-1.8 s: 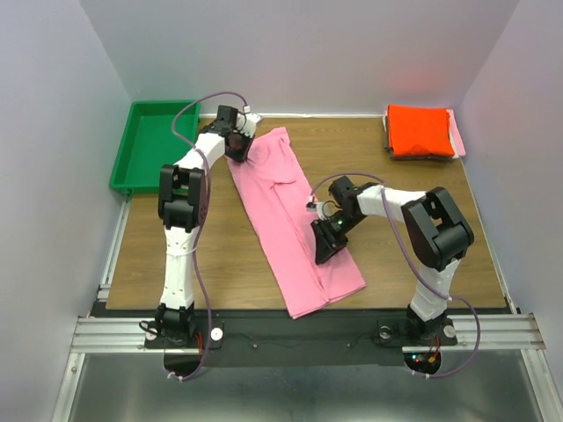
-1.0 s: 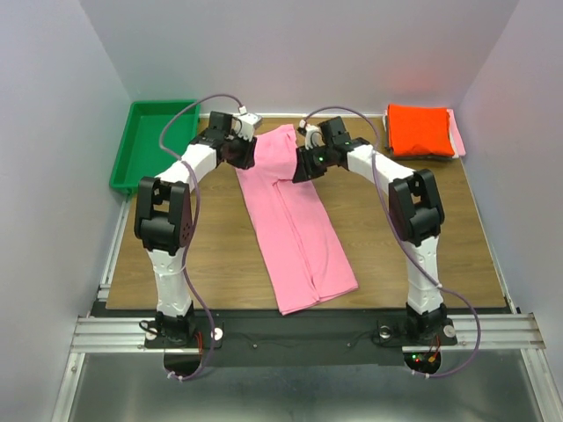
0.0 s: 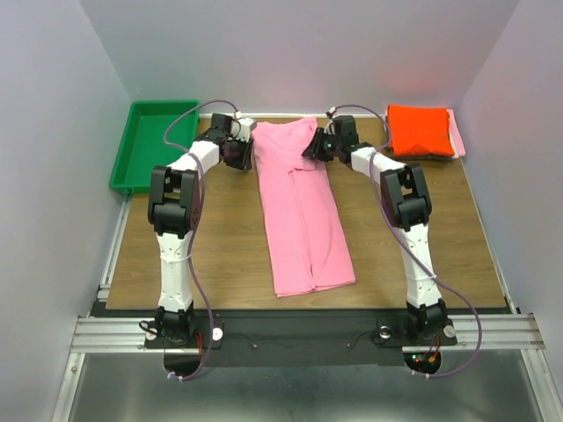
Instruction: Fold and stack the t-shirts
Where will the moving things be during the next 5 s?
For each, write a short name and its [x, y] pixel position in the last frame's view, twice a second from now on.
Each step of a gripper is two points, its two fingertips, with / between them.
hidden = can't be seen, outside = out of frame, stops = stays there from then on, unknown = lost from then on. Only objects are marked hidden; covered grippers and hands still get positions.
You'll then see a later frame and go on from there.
robot's left gripper: [247, 166]/[252, 167] [249, 166]/[254, 168] [259, 176]/[264, 180] [277, 240]/[279, 244] [279, 239]/[281, 243] [280, 250]/[281, 254] [271, 237]/[273, 255] [265, 266]/[262, 286] [273, 270]/[268, 289] [277, 273]/[274, 286] [276, 278]/[276, 278]
robot's right gripper: [306, 155]/[310, 156] [313, 145]/[318, 147] [316, 146]/[327, 148] [336, 227]/[341, 227] [337, 244]/[340, 244] [333, 253]/[337, 253] [339, 236]/[348, 228] [347, 284]/[345, 263] [344, 278]/[342, 269] [342, 271]/[342, 271] [343, 272]/[343, 272]

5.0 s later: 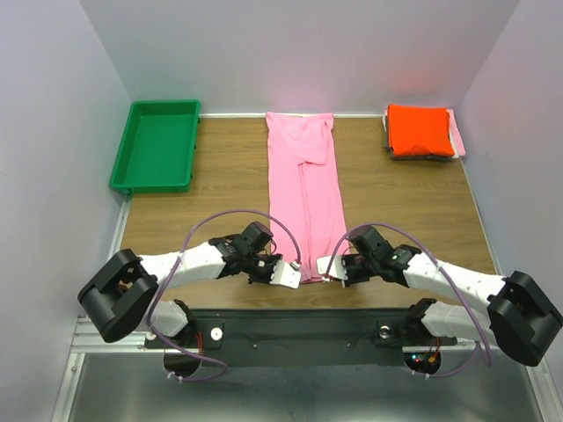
pink t-shirt: [306, 199] [305, 202] [306, 210] [307, 199] [306, 190] [306, 188] [306, 188] [306, 188] [305, 186] [304, 179] [306, 223]
robot's left gripper: [276, 278]/[276, 278] [281, 275]/[281, 275] [277, 273]/[277, 273] [275, 231]/[275, 231] [275, 191]/[275, 191] [269, 171]/[270, 184] [271, 209]/[271, 223] [277, 233]/[275, 247] [275, 238]/[275, 242] [275, 220]/[275, 220] [274, 247]/[274, 247]
robot's right gripper: [343, 272]/[343, 272] [342, 273]/[342, 273] [344, 272]/[344, 272] [341, 231]/[341, 231] [336, 198]/[336, 198] [334, 197]/[336, 181] [337, 228]/[338, 219] [337, 245]/[337, 236] [336, 240]/[336, 238] [337, 221]/[337, 221] [337, 254]/[337, 254]

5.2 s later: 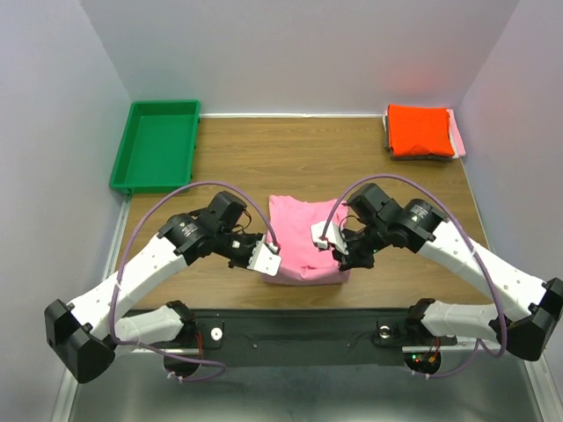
pink t-shirt: [307, 241] [306, 242] [304, 232] [303, 258] [303, 269] [303, 269] [303, 269] [303, 268] [303, 264] [304, 260] [304, 256]
robot's left gripper: [267, 262]/[267, 262] [273, 215]/[273, 215] [277, 205]/[277, 205] [270, 237]/[270, 238] [289, 230]/[287, 243] [305, 236]/[304, 247] [306, 242]/[306, 242] [306, 238]/[306, 238] [308, 223]/[308, 223] stops
robot's right gripper: [339, 268]/[339, 268] [345, 230]/[345, 230] [340, 216]/[340, 216] [340, 246]/[340, 245] [322, 222]/[324, 220] [311, 221]/[312, 221] [309, 220]/[310, 220] [301, 245]/[302, 245] [302, 246]/[302, 246] [300, 239]/[302, 239] [300, 224]/[302, 223]

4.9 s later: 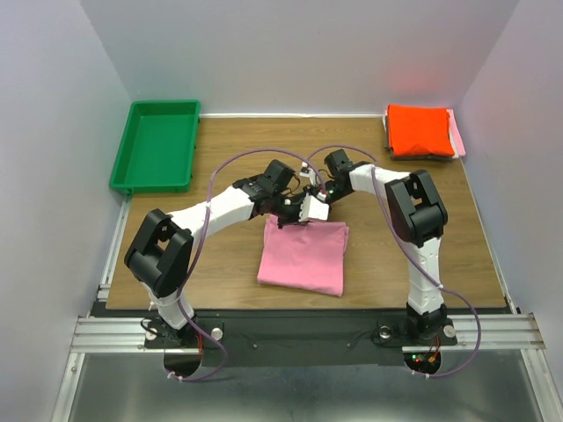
pink t-shirt: [304, 256] [304, 256] [304, 253] [304, 251] [304, 251] [304, 250] [300, 231] [300, 228] [302, 216] [303, 210] [302, 210]
robot's left gripper: [307, 224]/[307, 224] [307, 225]/[307, 225] [309, 215]/[309, 215] [309, 213]/[308, 217] [290, 181]/[291, 189] [292, 229]/[295, 232] [283, 203]/[285, 203] [289, 223]/[291, 224] [285, 216]/[286, 216] [293, 217]/[294, 218] [279, 230]/[281, 229]
robot's right gripper: [300, 225]/[301, 225] [303, 209]/[303, 209] [302, 221]/[302, 221] [302, 219]/[303, 219] [332, 169]/[337, 168] [316, 229]/[319, 230] [322, 190]/[325, 190] [306, 223]/[309, 223] [317, 205]/[320, 206] [307, 221]/[309, 222] [318, 233]/[320, 235]

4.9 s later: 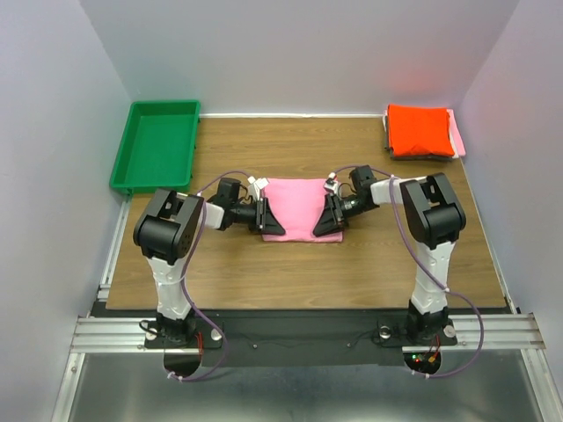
pink t-shirt: [303, 210] [302, 209] [301, 208] [302, 207] [302, 207] [302, 207] [304, 207] [308, 207] [308, 206] [319, 194] [348, 166]
robot's left gripper: [283, 232]/[284, 232] [273, 223]/[275, 224] [274, 237]/[276, 236] [304, 210]/[308, 220] [328, 240]/[327, 252] [331, 239]/[331, 241] [341, 230]/[341, 230] [346, 224]/[346, 224] [347, 222]/[347, 222] [335, 210]/[337, 215] [299, 187]/[310, 210]
robot's right gripper: [314, 234]/[316, 235] [321, 222]/[323, 223] [324, 242]/[327, 243] [342, 206]/[355, 205] [366, 210]/[386, 220] [361, 221]/[376, 237] [348, 209]/[358, 225] [338, 198]/[344, 208] [334, 184]/[338, 191] [339, 182]/[339, 182] [364, 136]/[364, 136]

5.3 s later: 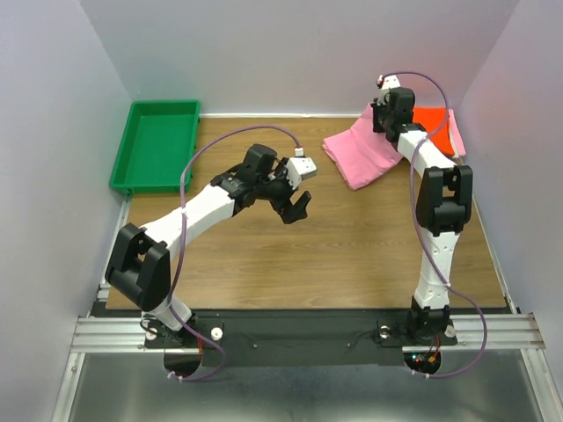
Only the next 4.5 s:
pink t-shirt: [365, 149] [372, 134] [380, 125] [385, 119] [391, 114] [400, 110] [409, 108] [413, 114] [415, 120] [419, 123]
robot's right gripper: [375, 119]/[376, 119] [385, 93]/[385, 93] [387, 91]/[387, 91] [391, 83]/[391, 83] [399, 72]/[400, 72] [409, 68]/[410, 68] [426, 69]/[426, 69] [434, 79]/[434, 78] [446, 89]/[446, 89] [439, 100]/[458, 91]

